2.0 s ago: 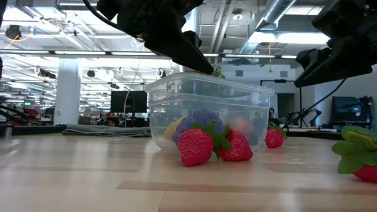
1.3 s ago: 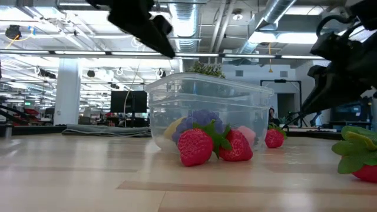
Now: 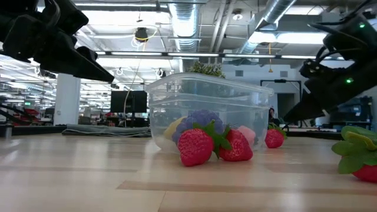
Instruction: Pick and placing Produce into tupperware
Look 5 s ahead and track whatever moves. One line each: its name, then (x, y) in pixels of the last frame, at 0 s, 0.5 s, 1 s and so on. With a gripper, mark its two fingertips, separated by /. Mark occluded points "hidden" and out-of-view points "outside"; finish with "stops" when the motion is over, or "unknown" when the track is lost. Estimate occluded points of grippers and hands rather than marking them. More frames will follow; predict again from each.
robot's left gripper: (113, 78)/(104, 75) (116, 73)/(107, 68) stops
robot's right gripper: (284, 118)/(288, 119) (276, 117)/(281, 120) (275, 117)/(279, 120) (273, 122)/(277, 124) (267, 132)/(272, 133) (262, 139)/(267, 139) (263, 140)/(267, 140) (264, 140)/(266, 140) (263, 140)/(266, 140) (261, 130)/(263, 131) (259, 111)/(259, 113)

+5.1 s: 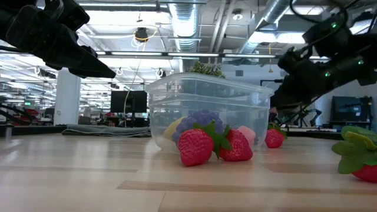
small pink-red fruit piece: (273, 109) (256, 69) (248, 51) hidden hidden hidden hidden hidden hidden hidden hidden
robot's right gripper: (259, 105)/(258, 108) (248, 66)/(245, 71) (240, 46)/(235, 51) (214, 75)/(210, 78) (212, 80)/(206, 83) (227, 69)/(219, 74) (256, 82)/(250, 85) (248, 107)/(245, 108) (238, 126)/(233, 127) (229, 135)/(224, 135) (224, 135)/(220, 136)

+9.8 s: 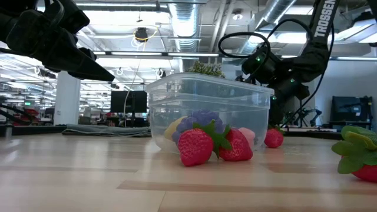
red toy strawberry: hidden hidden hidden hidden hidden hidden hidden hidden hidden (253, 31) (245, 35)
robot's right gripper: (225, 138)/(222, 138) (225, 138)/(222, 138) (225, 138)/(222, 138) (225, 138)/(222, 138) (225, 138)/(222, 138) (226, 139)/(223, 139) (234, 124)/(230, 126) (239, 90)/(235, 93) (247, 57)/(240, 63) (255, 29)/(243, 37) (253, 22)/(241, 30)

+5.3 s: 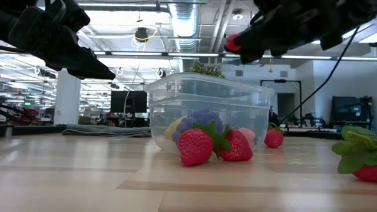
red toy strawberry: (236, 43) (225, 76) (239, 137) stops
robot's left gripper: (115, 76)/(107, 70) (115, 76)/(107, 70) (114, 77)/(107, 71) (122, 81)/(120, 78) (127, 90)/(124, 88) (129, 90)/(126, 88) (129, 90)/(126, 88) (128, 92)/(125, 90) stops
robot's right gripper: (237, 42)/(227, 48) (224, 76)/(216, 80) (223, 80)/(213, 85) (243, 35)/(228, 44) (270, 38)/(260, 44) (291, 85)/(284, 89) (288, 101)/(280, 106) (281, 120)/(271, 125) (275, 131)/(265, 136) (270, 138)/(259, 143) (271, 139)/(260, 145)

